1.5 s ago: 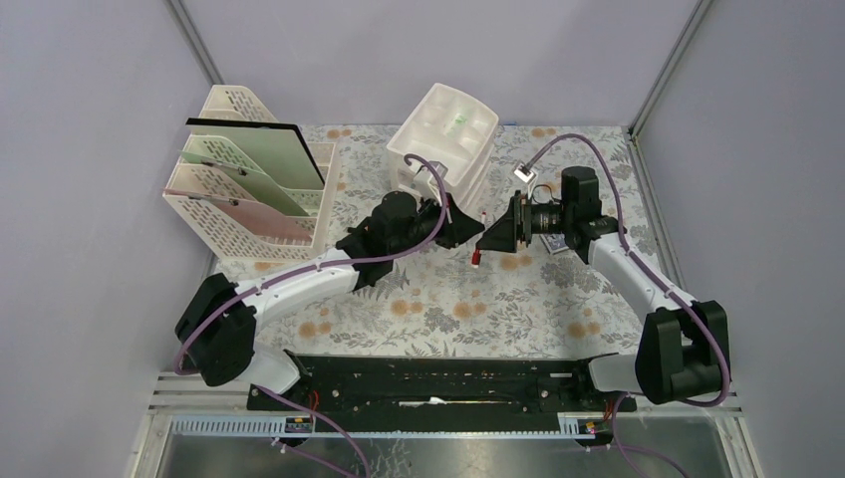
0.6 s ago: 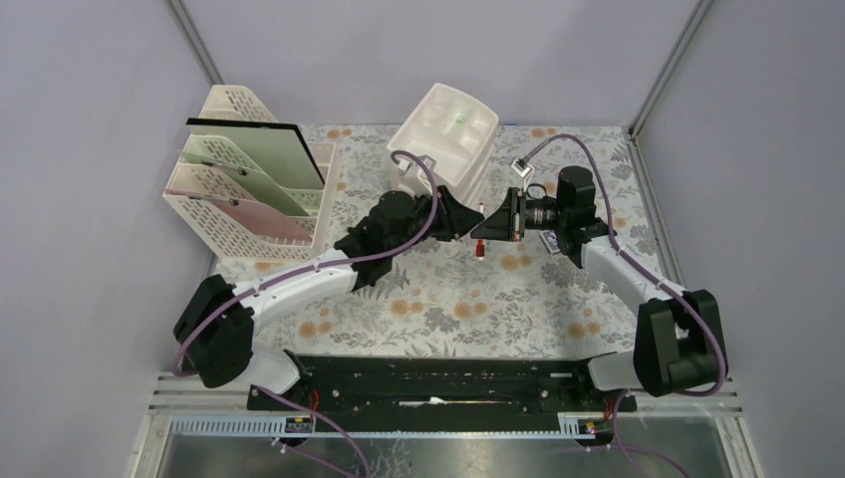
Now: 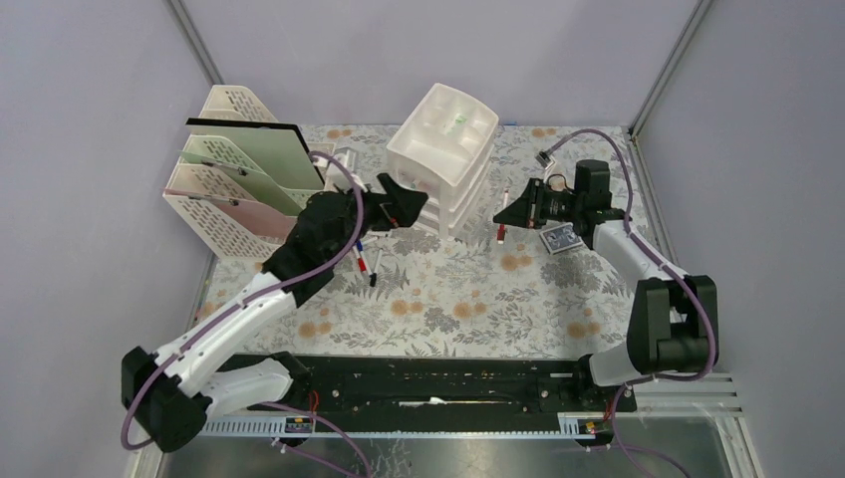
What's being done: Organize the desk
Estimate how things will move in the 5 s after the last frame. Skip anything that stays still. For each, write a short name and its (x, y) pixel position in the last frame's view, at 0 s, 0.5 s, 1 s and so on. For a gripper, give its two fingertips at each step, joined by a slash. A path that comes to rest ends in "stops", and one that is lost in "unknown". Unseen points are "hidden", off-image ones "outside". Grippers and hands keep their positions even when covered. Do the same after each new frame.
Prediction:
red-capped white marker: (503, 218) (492, 213) (481, 207) stops
red-capped white marker: (358, 255) (358, 255) (358, 255) (358, 255) (358, 255) (358, 255) (358, 255) (358, 255) (360, 254) (368, 244) (397, 245)
robot's left gripper: (394, 196)/(426, 194) (367, 236)/(398, 224) (362, 244)/(393, 231) (358, 257)/(390, 244) (356, 260)/(368, 256) (347, 258)/(356, 255) (351, 255)/(358, 253) (353, 255)/(359, 253) (358, 255)/(361, 254) (368, 246)/(368, 246) (400, 249)/(400, 249)
robot's right gripper: (494, 218)/(494, 218) (488, 202)/(489, 203) (476, 199)/(486, 206) (479, 204)/(488, 202) (489, 213)/(498, 210) (489, 214)/(499, 212) (489, 217)/(499, 214) (490, 217)/(499, 215) (490, 217)/(499, 215) (489, 216)/(497, 213) (489, 230)/(492, 224)

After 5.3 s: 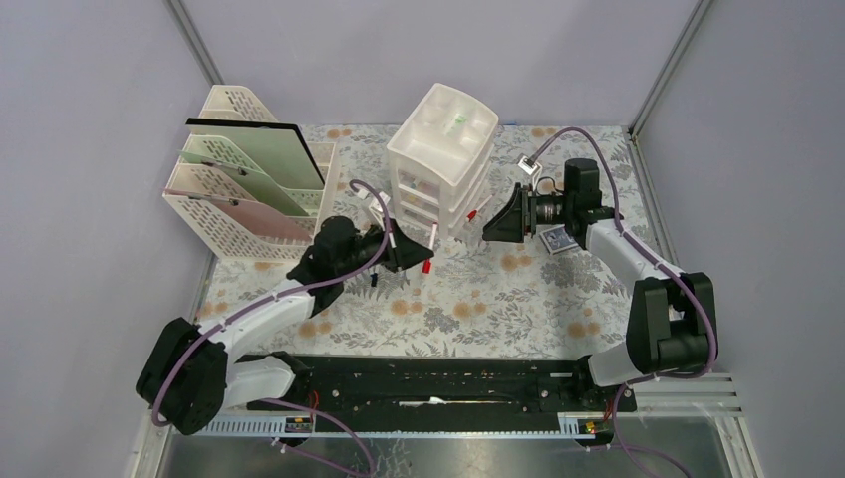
red-capped white marker: (430, 248) (463, 235) (474, 229) (474, 228) (483, 215) (489, 202) (488, 199) (482, 211) stops
robot's left gripper: (432, 251)/(433, 251) (465, 237)/(465, 237) (477, 231)/(477, 231) (467, 232)/(480, 234) (396, 221)/(425, 223) (363, 239)/(394, 230) (354, 253)/(386, 241) (351, 256)/(383, 243) (351, 260)/(381, 246) (363, 258)/(375, 252) (363, 259)/(371, 256)
robot's right gripper: (482, 236)/(483, 229) (476, 225)/(476, 222) (469, 222)/(469, 221) (469, 222)/(469, 222) (484, 211)/(484, 211) (486, 195)/(486, 195) (485, 193)/(486, 194) (481, 192)/(489, 197) (480, 196)/(488, 200) (484, 208)/(492, 208) (487, 210)/(496, 210)

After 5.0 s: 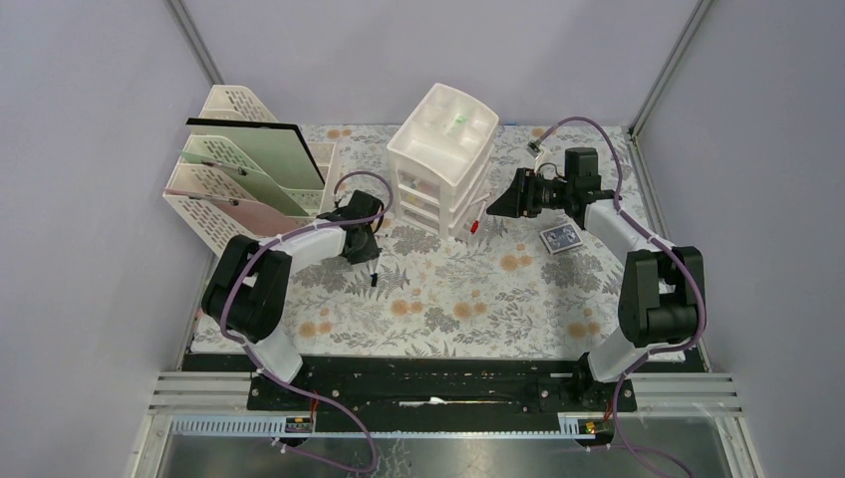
blue-capped white marker: (364, 257) (367, 257) (387, 254) (416, 240) (447, 223) (467, 213) (469, 210) (469, 211) (496, 200) (498, 190) (493, 187)
robot's left gripper: (364, 259)/(371, 257) (367, 258)/(370, 257) (386, 254)/(388, 253) (415, 236)/(417, 237) (450, 214)/(452, 214) (470, 213)/(472, 213) (472, 209)/(473, 209) (442, 204)/(467, 209) (378, 198)/(411, 201) (366, 227)/(400, 224) (359, 237)/(392, 232)
robot's right gripper: (488, 210)/(496, 210) (487, 209)/(494, 207) (487, 220)/(492, 215) (482, 236)/(483, 229) (475, 234)/(473, 227) (467, 231)/(465, 227) (463, 230)/(463, 230) (465, 233)/(465, 233) (490, 219)/(490, 219) (491, 208)/(491, 208) (486, 202)/(487, 202)

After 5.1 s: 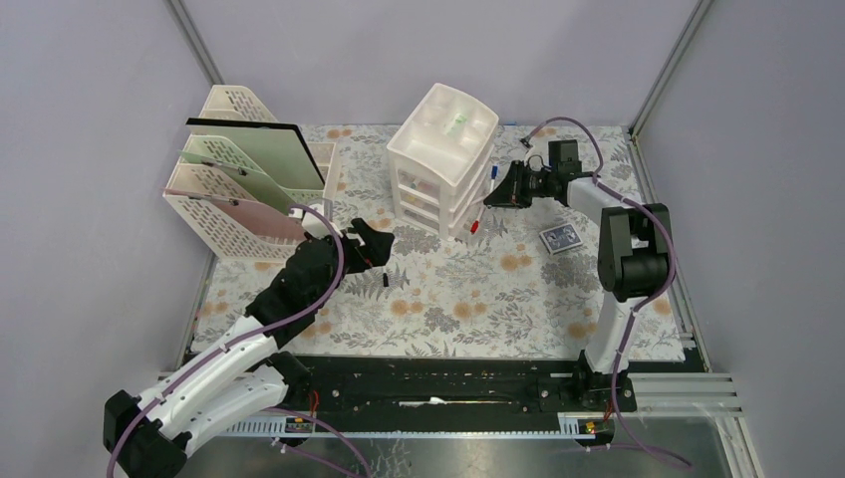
blue-capped white marker: (491, 186) (473, 211) stops
black-capped white marker: (384, 268) (384, 268) (384, 268) (384, 268) (384, 268) (382, 268) (405, 255) (430, 242) (451, 231) (465, 225) (476, 222)
robot's left gripper: (358, 240)/(391, 234) (362, 248)/(394, 239) (364, 262)/(398, 251) (363, 265)/(397, 253) (373, 268)/(389, 264) (379, 268)/(383, 267) (391, 269)/(393, 269) (424, 257)/(425, 257) (462, 222)/(463, 222) (476, 223)/(477, 223) (480, 218)/(481, 218)
robot's right gripper: (485, 203)/(485, 203) (473, 210)/(481, 214) (478, 210)/(488, 209) (489, 219)/(499, 216) (489, 219)/(500, 216) (489, 219)/(499, 216) (489, 227)/(496, 220) (488, 238)/(490, 230) (488, 212)/(489, 211) (479, 199)/(480, 200) (470, 204)/(471, 204)

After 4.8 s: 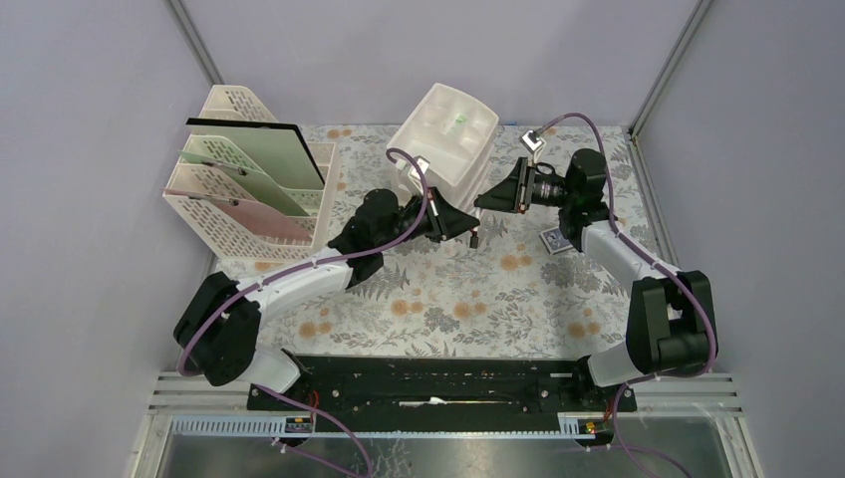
black-capped white marker: (475, 222) (479, 223) (495, 218) (502, 211) (501, 203) (498, 193) (490, 198) hidden hidden hidden hidden
robot's left gripper: (478, 220)/(479, 220) (476, 219)/(484, 219) (420, 201)/(445, 204) (382, 229)/(412, 227) (373, 233)/(405, 231) (368, 236)/(401, 235) (368, 239)/(401, 237) (366, 241)/(400, 242) (362, 232)/(397, 240) (349, 242)/(377, 256) (355, 242)/(373, 253)
robot's right gripper: (474, 202)/(475, 202) (470, 205)/(470, 205) (486, 202)/(486, 202) (499, 193)/(499, 193) (499, 191)/(499, 191) (497, 182)/(497, 183) (489, 186)/(491, 189) (485, 184)/(490, 189) (493, 182)/(498, 183) (509, 204)/(515, 203) (512, 205)/(519, 204)

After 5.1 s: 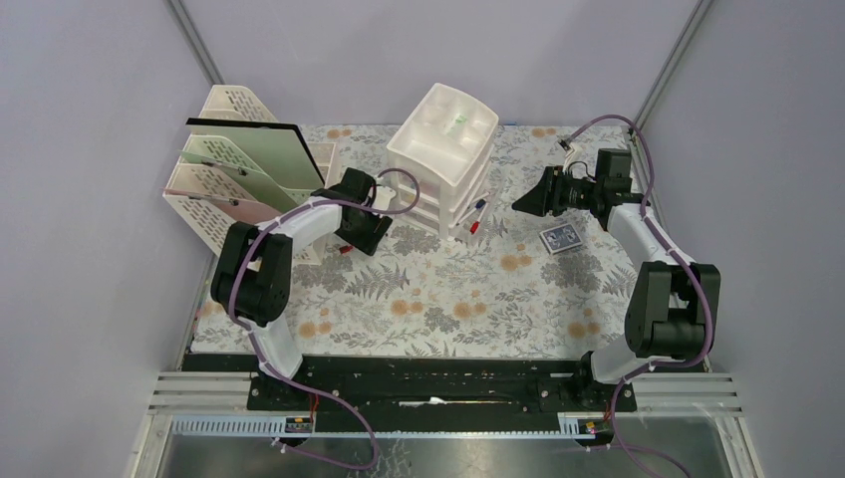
red-capped white marker: (362, 242) (362, 241) (362, 240) (362, 239) (368, 246) (376, 254) (398, 259) (440, 257) (458, 248) (471, 242) (473, 242)
robot's left gripper: (355, 242)/(373, 253) (358, 242)/(366, 247) (356, 239)/(369, 248) (356, 237)/(368, 246) (363, 242)/(366, 244) (366, 259)/(368, 260) (392, 262)/(393, 262) (446, 252)/(447, 253) (466, 238)/(467, 238) (473, 237)/(474, 237) (461, 235)/(474, 237)
robot's right gripper: (512, 205)/(519, 204) (512, 206)/(519, 204) (512, 206)/(519, 204) (512, 206)/(519, 205) (512, 206)/(518, 205) (511, 206)/(517, 205) (502, 216)/(507, 212) (474, 231)/(474, 225) (471, 220)/(472, 217) stops

